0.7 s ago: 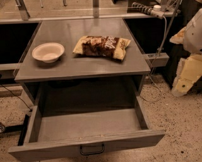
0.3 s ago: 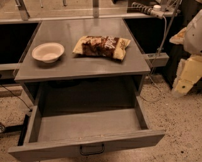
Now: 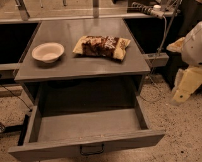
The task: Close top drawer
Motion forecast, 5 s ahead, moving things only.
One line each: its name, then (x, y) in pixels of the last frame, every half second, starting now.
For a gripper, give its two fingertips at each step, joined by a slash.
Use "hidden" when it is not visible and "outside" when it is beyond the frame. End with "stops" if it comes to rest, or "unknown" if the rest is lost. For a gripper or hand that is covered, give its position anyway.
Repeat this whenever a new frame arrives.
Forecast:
robot gripper with yellow fingers: (167, 48)/(173, 104) (159, 70)/(164, 118) (155, 96)/(159, 124) (154, 115)/(157, 125) (153, 119)/(156, 126) (151, 125)/(153, 130) (140, 136)/(142, 140) (129, 144)/(130, 148) (126, 144)/(128, 149) (126, 144)/(128, 148) (126, 137)/(131, 155)

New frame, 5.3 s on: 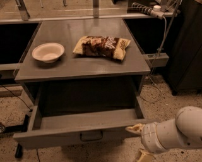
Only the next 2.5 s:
gray top drawer with black handle: (87, 111) (87, 101) (86, 96) (86, 95) (86, 93) (86, 90)
robot gripper with yellow fingers: (126, 129)/(135, 161) (119, 117)/(123, 141) (115, 110)/(116, 116) (115, 107)/(117, 119) (115, 101)/(119, 130) (116, 94)/(120, 132)

